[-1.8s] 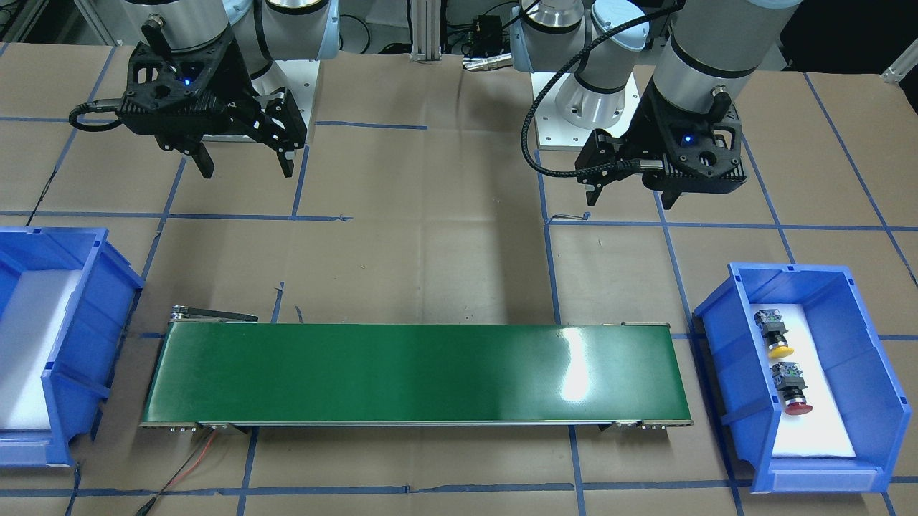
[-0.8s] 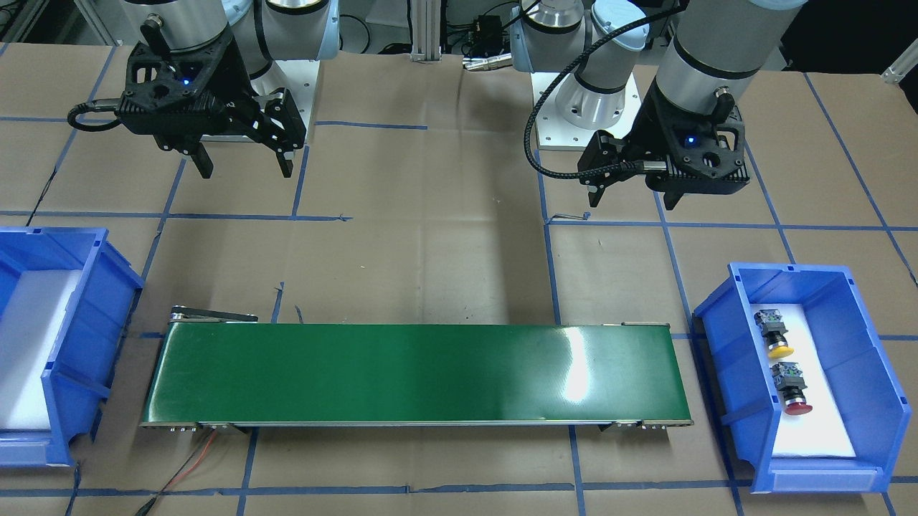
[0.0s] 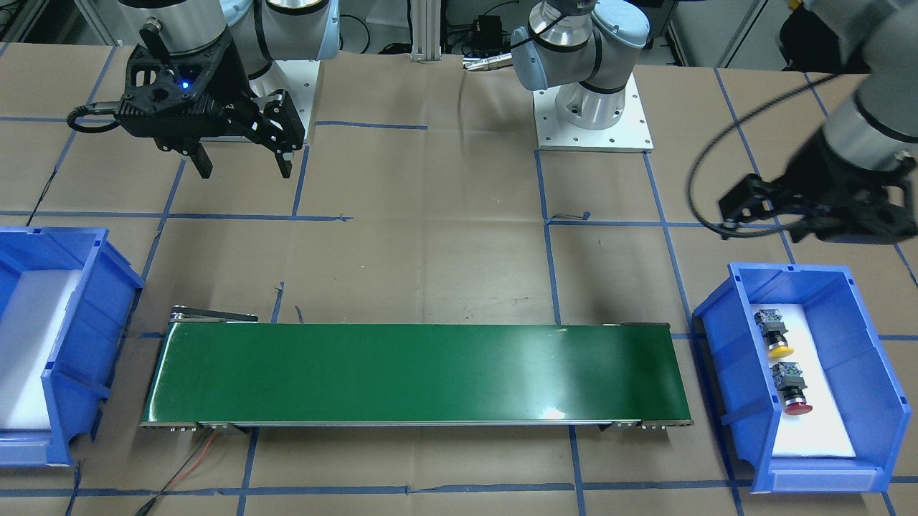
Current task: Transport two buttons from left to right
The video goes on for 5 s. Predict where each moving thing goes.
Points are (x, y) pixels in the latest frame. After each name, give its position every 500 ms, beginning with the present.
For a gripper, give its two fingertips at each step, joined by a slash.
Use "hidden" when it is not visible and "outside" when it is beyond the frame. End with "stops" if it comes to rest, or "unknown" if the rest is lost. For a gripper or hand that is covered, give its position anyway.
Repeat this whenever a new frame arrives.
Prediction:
yellow push button: (773, 334) (773, 334) (773, 334) (773, 334) (773, 334) (773, 334) (792, 323) (820, 306) (849, 292) (782, 309) (699, 333)
robot's left gripper: (787, 237)/(723, 234) (857, 278)/(797, 277) (850, 316)/(795, 316) (829, 325)/(780, 325) (803, 331)/(755, 333) (788, 336)/(746, 338) (775, 335)/(754, 337) (799, 317)/(778, 318) (853, 296)/(830, 297) (808, 315)/(781, 315) (683, 330)/(656, 331)

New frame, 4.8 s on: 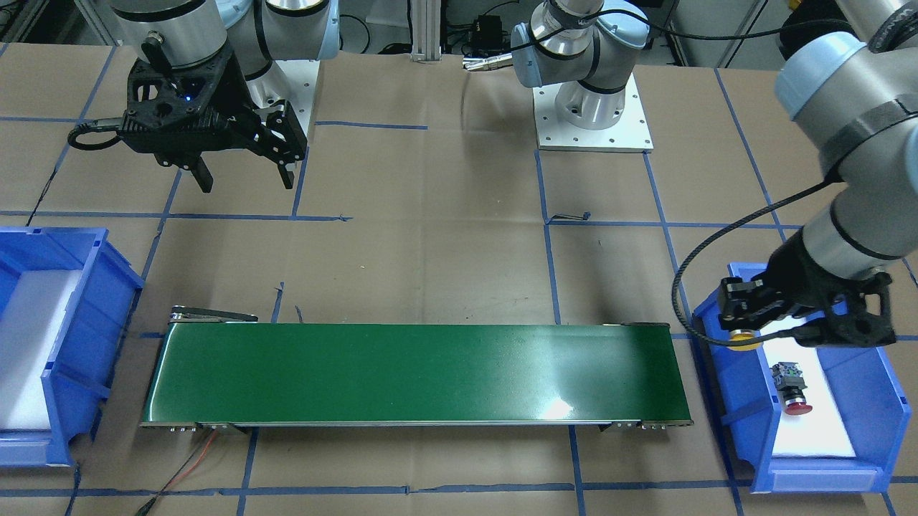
yellow push button: (739, 320) (655, 349) (594, 368) (582, 368) (570, 368) (557, 368) (544, 368) (532, 368) (520, 368) (506, 368) (493, 368)
robot's left gripper: (747, 324)/(720, 323) (634, 348)/(608, 350) (608, 368)/(585, 370) (620, 366)/(579, 369) (651, 332)/(591, 338) (681, 309)/(619, 315) (763, 325)/(700, 331) (850, 342)/(787, 342) (877, 353)/(816, 351) (860, 371)/(803, 370) (835, 382)/(782, 382)

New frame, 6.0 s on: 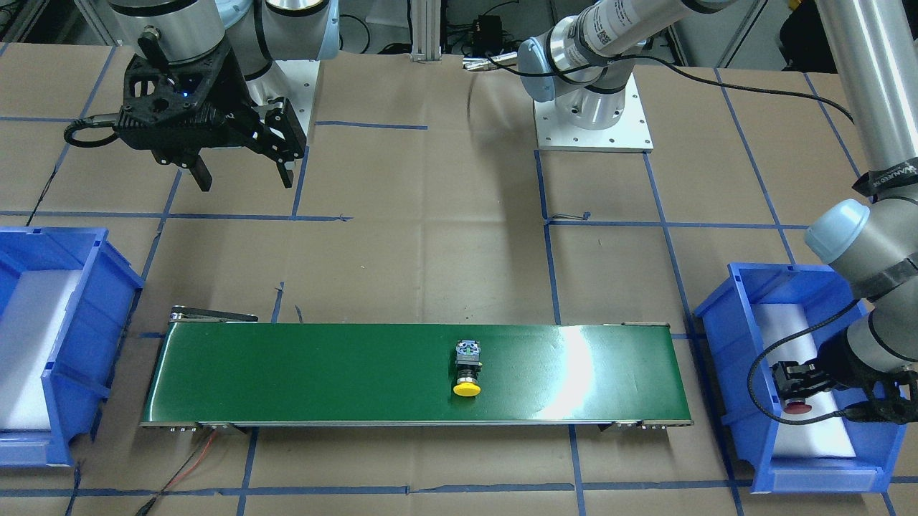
yellow push button: (466, 368) (453, 368) (439, 368) (426, 368) (413, 368) (395, 368) (380, 368) (365, 368) (350, 368) (337, 368) (321, 368)
red push button: (792, 388) (815, 362) (837, 336) (822, 320) (761, 315) (654, 330) (635, 342) (621, 353) (606, 364) (593, 365) (578, 365)
robot's left gripper: (802, 392)/(779, 392) (830, 373)/(806, 373) (860, 334)/(835, 334) (835, 326)/(809, 327) (737, 311)/(713, 314) (660, 331)/(636, 335) (634, 357)/(611, 361) (630, 364)/(607, 367) (653, 367)/(601, 372) (661, 332)/(600, 334) (664, 259)/(598, 258)
robot's right gripper: (288, 184)/(213, 187) (288, 184)/(213, 187) (288, 185)/(213, 189) (286, 187)/(211, 190) (289, 198)/(216, 201) (290, 211)/(217, 214) (295, 247)/(223, 251) (310, 311)/(241, 315) (328, 338)/(265, 344) (333, 345)/(272, 349) (332, 358)/(273, 361)

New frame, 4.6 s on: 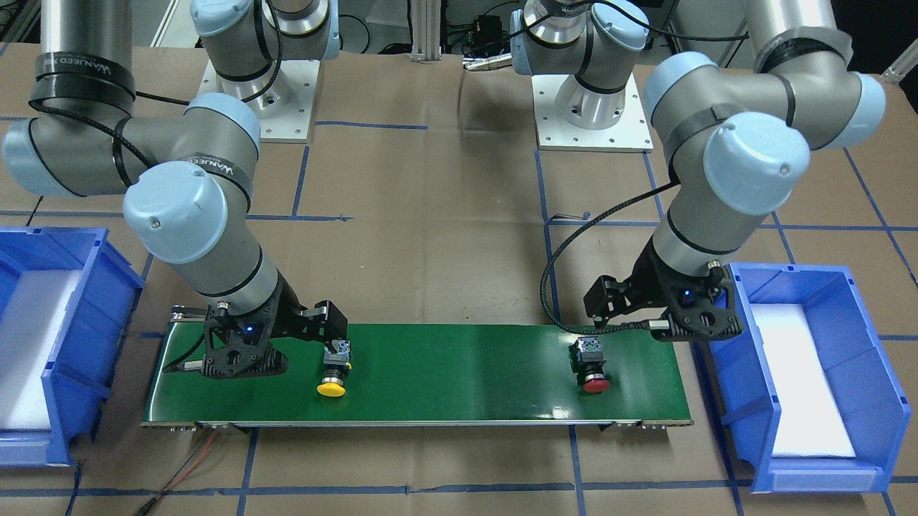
yellow push button: (334, 368) (316, 368) (289, 370) (261, 372) (163, 356) (57, 335) hidden hidden (37, 305) (50, 299) (57, 297)
red push button: (590, 365) (574, 365) (560, 365) (546, 365) (532, 365) (517, 365) (503, 365) (488, 365) (474, 365) (461, 365) (450, 365)
robot's left gripper: (661, 315)/(599, 316) (664, 246)/(598, 245) (663, 232)/(598, 230) stops
robot's right gripper: (333, 348)/(273, 353) (331, 361)/(272, 364) (328, 368)/(273, 371) (294, 373)/(265, 373) (213, 367)/(183, 366) (54, 332)/(18, 332) outside (28, 307)/outside (59, 309)/(33, 313) (71, 301)/(47, 305) (79, 300)/(49, 304)

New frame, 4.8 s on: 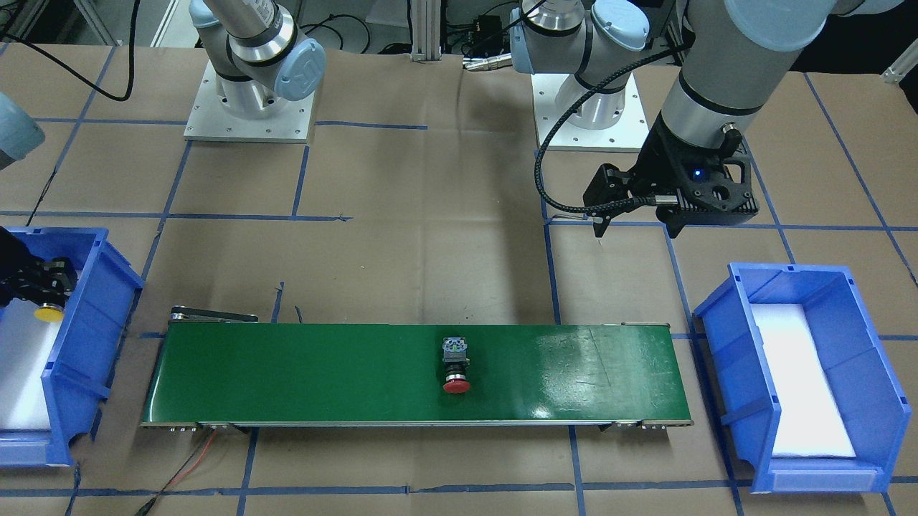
red push button: (455, 365) (444, 365) (429, 365) (410, 365) (391, 365) (376, 365) (362, 365) (347, 365) (332, 365) (316, 366) (297, 368)
robot's right gripper: (77, 300)/(52, 303) (77, 297)/(30, 303) (46, 288)/outside (19, 299)/outside (129, 308)/(48, 312) (248, 300)/(173, 304) (270, 299)/(197, 303) (289, 316)/(220, 321) (301, 346)/(237, 347) (324, 355)/(264, 354) (333, 355)/(276, 353)

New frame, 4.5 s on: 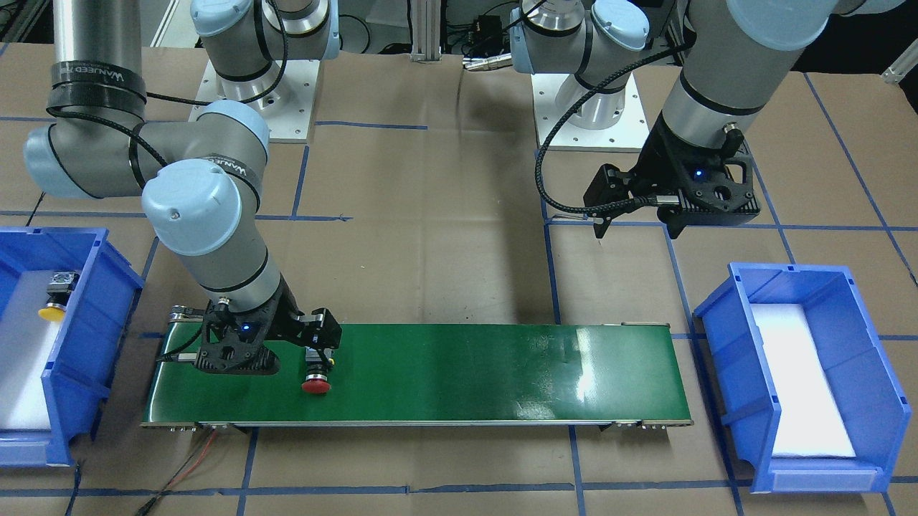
red push button: (317, 365) (298, 368) (278, 371) (268, 373) hidden hidden hidden hidden (22, 362) (27, 367) (32, 371)
robot's right gripper: (323, 355)/(263, 354) (332, 356)/(276, 353) (317, 355)/(283, 354) (247, 363)/(219, 362) (94, 357)/(59, 357) outside (3, 356)/outside (28, 352)/outside (46, 348)/(20, 350) (53, 357)/(6, 363) (25, 349)/outside

